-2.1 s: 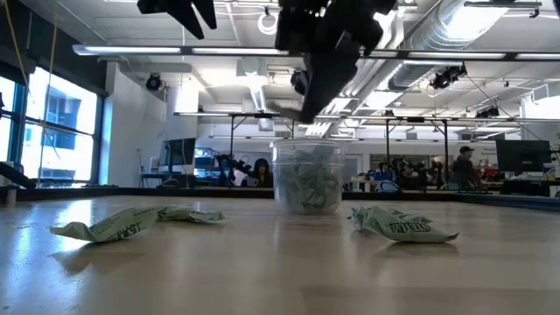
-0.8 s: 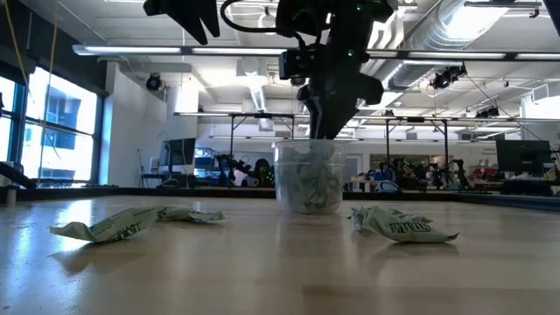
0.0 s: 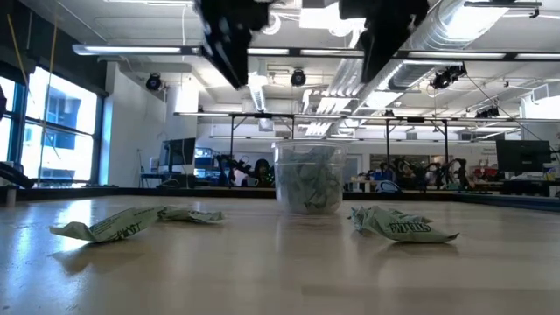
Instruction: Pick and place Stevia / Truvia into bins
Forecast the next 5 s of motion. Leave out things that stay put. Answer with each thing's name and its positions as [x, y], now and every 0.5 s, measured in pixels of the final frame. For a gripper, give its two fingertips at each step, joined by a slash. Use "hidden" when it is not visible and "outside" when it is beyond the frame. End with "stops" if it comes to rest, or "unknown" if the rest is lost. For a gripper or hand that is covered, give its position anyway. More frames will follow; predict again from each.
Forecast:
green sweetener packet: hidden hidden hidden hidden hidden [281, 199] [281, 199] [281, 199] [282, 199] [288, 179] [311, 106]
robot's left gripper: [238, 86]/[245, 84] [295, 155]/[299, 152] [286, 193]/[292, 192] [290, 203]/[295, 204] [299, 202]/[299, 202] [304, 144]/[304, 144] [298, 122]/[300, 120] [270, 176]/[280, 174] [271, 202]/[275, 204] [274, 200]/[274, 200] [309, 101]/[309, 101]
robot's right gripper: [369, 80]/[365, 85] [419, 30]/[423, 38] [417, 26]/[423, 32] [416, 27]/[423, 32] [417, 28]/[423, 32] [416, 28]/[423, 32] [426, 31]/[432, 36] [424, 32]/[431, 36] [420, 30]/[428, 36] stops

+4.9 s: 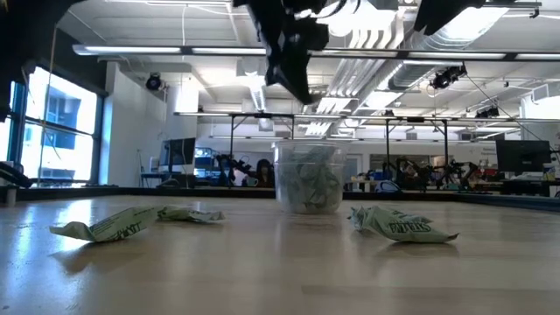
green sweetener packet: [312, 98] [309, 138] [311, 157] [306, 155] stops
robot's left gripper: [307, 108]/[307, 107] [304, 146]/[305, 146] [309, 175]/[310, 175] [301, 177]/[303, 177] [312, 130]/[318, 126] [265, 66]/[264, 57] [253, 48]/[264, 38] [218, 30]/[241, 20] [190, 39]/[199, 20] [124, 154]/[146, 146] [141, 199]/[170, 190]
robot's right gripper: [418, 31]/[427, 36] [417, 28]/[425, 35] [417, 29]/[425, 35] [418, 29]/[425, 35] [418, 29]/[424, 34] [419, 30]/[422, 34] [422, 30]/[422, 34] [425, 31]/[423, 34] [440, 33]/[439, 39] [421, 22]/[424, 31] [408, 40]/[411, 46]

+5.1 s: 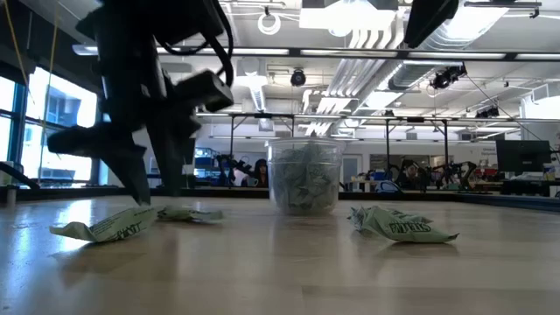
green sweetener packet: [306, 152] [306, 152] [306, 152] [306, 152] [308, 159] [310, 166] stops
green sweetener packet: [172, 213] [196, 196] [232, 163] [302, 92] [313, 136] [309, 160] stops
green sweetener packet: [195, 216] [198, 216] [200, 215] [200, 215] [200, 215] [200, 215] [200, 215] [200, 215] [189, 208] [164, 189] [241, 132]
robot's left gripper: [144, 206]/[173, 196] [139, 231]/[150, 230] [245, 160]/[246, 160] [296, 98]/[296, 97] [291, 163]/[291, 163] [313, 141]/[326, 135] [257, 84]/[262, 73] [197, 153]/[179, 149] [208, 211]/[187, 214] [169, 225]/[169, 225] [255, 108]/[255, 108]
robot's right gripper: [410, 43]/[413, 49] [410, 47]/[412, 50] [422, 27]/[423, 31] [430, 25]/[432, 29] [431, 25]/[433, 29] [431, 25]/[433, 29] [433, 26]/[434, 30] stops

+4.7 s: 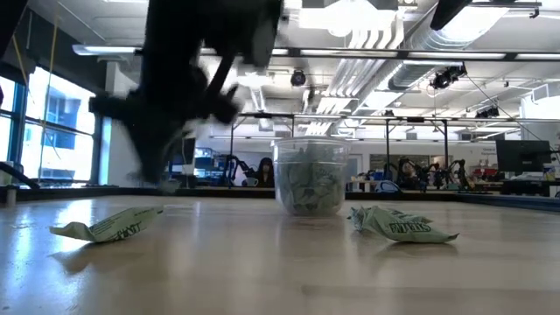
clear plastic tub: [311, 176] [311, 176] [309, 176] [308, 176] [308, 176] [308, 176] [308, 176] [308, 176] [308, 176] [348, 166] [376, 173]
green sweetener packet: [313, 170] [313, 170] [311, 171] [311, 171] [311, 171] [311, 171] [311, 171] [311, 171] [311, 171] [353, 164] [408, 198]
green sweetener packet: [310, 164] [310, 164] [308, 166] [307, 164] [307, 164] [307, 164] [307, 164] [307, 164] [307, 164] [354, 158] [436, 203]
green sweetener packet: [308, 157] [308, 157] [306, 161] [305, 159] [305, 159] [305, 159] [305, 159] [305, 159] [305, 159] [355, 154] [460, 210]
green sweetener packet: [154, 181] [299, 99] [304, 144] [308, 153] [308, 153] [308, 153] [308, 153] [308, 153] [308, 153] [360, 151] [506, 212]
green sweetener packet: [109, 226] [109, 226] [109, 226] [109, 226] [109, 226] [109, 226] [109, 226] [96, 224] [152, 203] [291, 100] [281, 118]
robot's left gripper: [151, 186]/[149, 188] [301, 102]/[301, 101] [306, 172]/[310, 170] [289, 84]/[294, 72] [228, 56]/[232, 40] [145, 123]/[159, 106] [148, 182]/[180, 169] [103, 257]/[130, 257] [164, 216]/[166, 217] [304, 101]/[305, 101] [295, 120]/[296, 120]
robot's right gripper: [435, 28]/[436, 30] [435, 29]/[436, 31] [434, 29]/[436, 31] [433, 29]/[434, 30] [426, 27]/[426, 28] [415, 38]/[414, 40] [414, 48]/[413, 50] [412, 55]/[412, 55] [412, 62]/[412, 61] [430, 51]/[431, 53] [510, 157]/[512, 164]

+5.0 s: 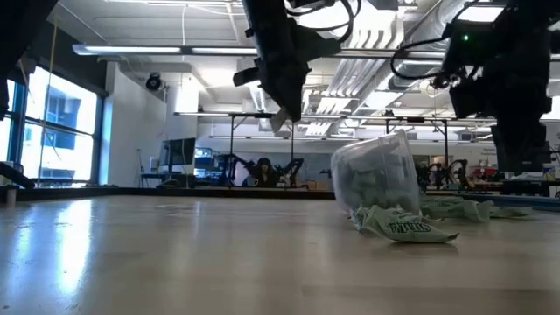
clear plastic tub: [376, 173] [374, 172] [328, 168] [360, 173] [373, 175] [359, 176] [306, 175] [262, 175] stops
green sweetener packet: [281, 118] [276, 136] [224, 108] [167, 108] [178, 114] [185, 119] [188, 102] [219, 96] [260, 130] [275, 152] [275, 152]
robot's left gripper: [295, 120]/[296, 120] [290, 143]/[291, 143] [245, 118]/[246, 118] [154, 104]/[155, 104] [199, 122]/[200, 121] [216, 117]/[217, 117] [181, 107]/[182, 107] [257, 80]/[257, 79] [278, 119]/[281, 113] [199, 62]/[207, 46] [176, 42]/[186, 26]
robot's right gripper: [510, 157]/[512, 164] [430, 155]/[430, 158] [305, 140]/[306, 143] [313, 156]/[314, 158] [378, 116]/[378, 118] [446, 157]/[440, 163] [319, 193]/[322, 194] [386, 152]/[384, 152] [392, 149]/[395, 152] [341, 170]/[338, 168] [334, 212]/[332, 210]

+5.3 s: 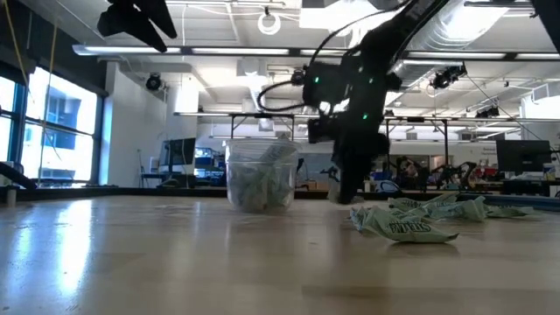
green sweetener packet: [343, 196] [289, 125] [273, 138] [263, 148] [260, 152] stops
robot's left gripper: [166, 50]/[176, 36] [171, 5]/outside [126, 61]/[126, 58] [117, 66]/[119, 55] [111, 137]/[112, 130] [87, 159]/[83, 151] [102, 139]/[99, 128] [151, 82]/[148, 67] [149, 78]/[144, 61] [135, 77]/[126, 58] [135, 79]/[126, 60]
robot's right gripper: [341, 202]/[341, 202] [288, 129]/[288, 129] [264, 148]/[264, 149] [262, 152]/[263, 153] [263, 145]/[265, 148] [300, 101]/[300, 105] [307, 102]/[306, 105] [340, 109]/[336, 113] [413, 154]/[403, 158] [433, 185]/[436, 187] [414, 159]/[414, 160]

